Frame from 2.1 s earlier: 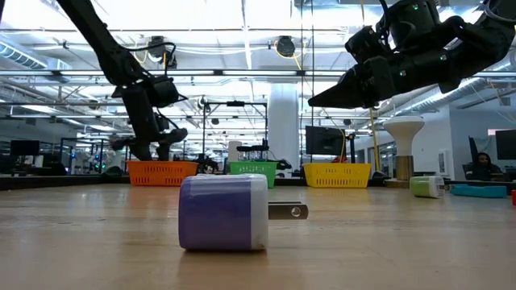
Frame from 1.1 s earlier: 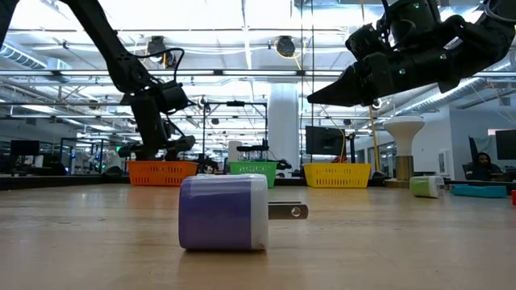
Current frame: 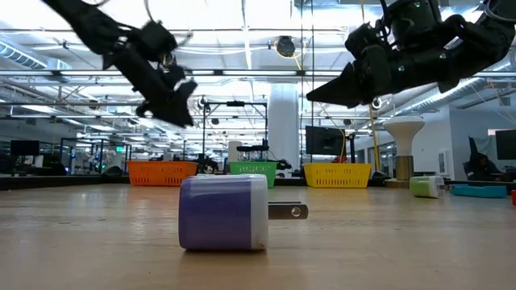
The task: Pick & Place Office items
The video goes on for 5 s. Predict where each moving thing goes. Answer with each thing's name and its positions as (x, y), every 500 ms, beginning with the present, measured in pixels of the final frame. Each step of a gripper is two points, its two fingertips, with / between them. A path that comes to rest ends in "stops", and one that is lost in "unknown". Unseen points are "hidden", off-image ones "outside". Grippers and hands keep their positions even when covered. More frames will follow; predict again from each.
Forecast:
robot's left gripper: (190, 127)/(196, 125) (204, 112)/(204, 111) (205, 101)/(206, 99) stops
robot's right gripper: (307, 94)/(307, 95) (315, 114)/(315, 115) (383, 133)/(383, 133) (470, 147)/(479, 147) (474, 169)/(489, 171) outside outside outside outside outside (434, 137)/(410, 135)

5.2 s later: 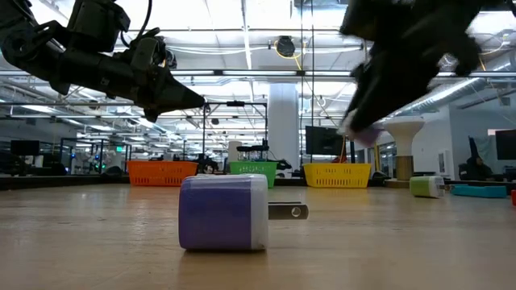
purple and white USB charger: (360, 130) (334, 149) (307, 168) (286, 183) (286, 183) (286, 183) (286, 183) (286, 183) (286, 183) (285, 183) (330, 148)
robot's right gripper: (354, 130)/(347, 130) (283, 159)/(286, 159) (273, 178)/(278, 177) (276, 185)/(282, 184) (280, 140)/(290, 146) (296, 107)/(298, 109) (296, 144)/(298, 145) (283, 158)/(286, 158) (284, 178)/(285, 177) (285, 180)/(286, 179) (324, 134)/(329, 134)

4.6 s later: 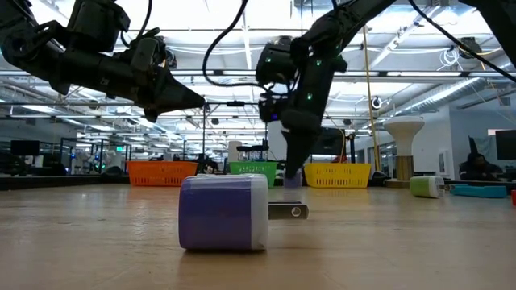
purple and white USB charger: (293, 177) (339, 140) (346, 152) hidden hidden hidden hidden hidden hidden hidden hidden
robot's right gripper: (289, 176)/(291, 175) (333, 136)/(339, 136) (342, 147)/(346, 147) (347, 157)/(349, 157) (352, 165)/(352, 164) (352, 165)/(353, 164) (352, 165)/(352, 164) (352, 165)/(355, 164) (350, 164)/(356, 164) (353, 163)/(358, 161) (333, 132)/(336, 132)

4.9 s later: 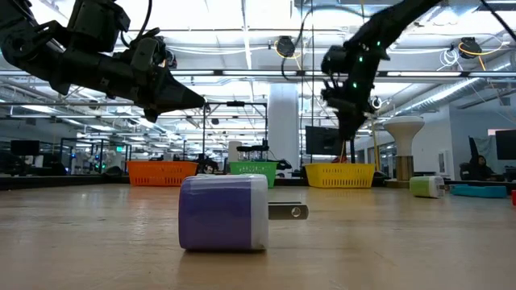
flat teal case: (478, 191) (478, 191) (478, 191) (478, 191) (478, 191) (478, 191) (478, 191) (402, 176) (325, 160) (244, 175) hidden
robot's left gripper: (205, 102)/(205, 101) (205, 102)/(205, 101) (205, 101)/(206, 100) (207, 93)/(208, 91) (209, 73)/(209, 73) (209, 71)/(209, 71) (209, 71)/(209, 71) (208, 74)/(208, 74) (204, 95)/(205, 95) (202, 108)/(202, 108) (201, 109)/(202, 108)
robot's right gripper: (340, 138)/(344, 137) (308, 114)/(309, 114) (329, 124)/(329, 125) (395, 132)/(395, 132) (467, 149)/(474, 148) (451, 160)/(470, 155) (458, 186)/(479, 183) (436, 178)/(448, 177) (315, 156)/(321, 158) (230, 187)/(230, 183) (233, 138)/(230, 133)

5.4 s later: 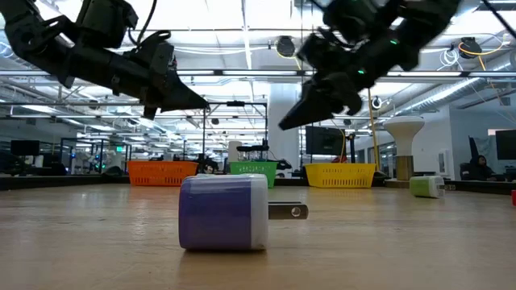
flat teal case: hidden hidden hidden hidden hidden hidden (179, 111) (164, 136) hidden hidden hidden
robot's left gripper: (208, 104)/(208, 104) (219, 111)/(220, 107) (236, 157)/(240, 151) (246, 178)/(248, 178) (236, 190)/(236, 192) (223, 179)/(224, 180) (178, 113)/(183, 112) (156, 135)/(165, 134) (150, 160)/(160, 161) (148, 170)/(159, 171) (146, 170)/(160, 172)
robot's right gripper: (279, 125)/(278, 125) (304, 116)/(304, 116) stops

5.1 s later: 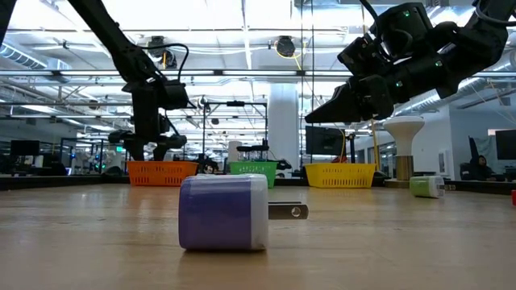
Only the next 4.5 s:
robot's left gripper: (145, 170)/(159, 172) (153, 151)/(165, 153) (222, 120)/(222, 120) (226, 103)/(227, 103) (234, 125)/(234, 124) (227, 142)/(227, 142) (196, 166)/(201, 164) (190, 173)/(194, 176) (194, 183)/(195, 186) (195, 182)/(196, 185)
robot's right gripper: (306, 117)/(306, 117) (306, 117)/(306, 117) (306, 118)/(306, 118) (304, 114)/(304, 114) (302, 108)/(302, 108) (303, 113)/(303, 113) (306, 120)/(306, 120) stops

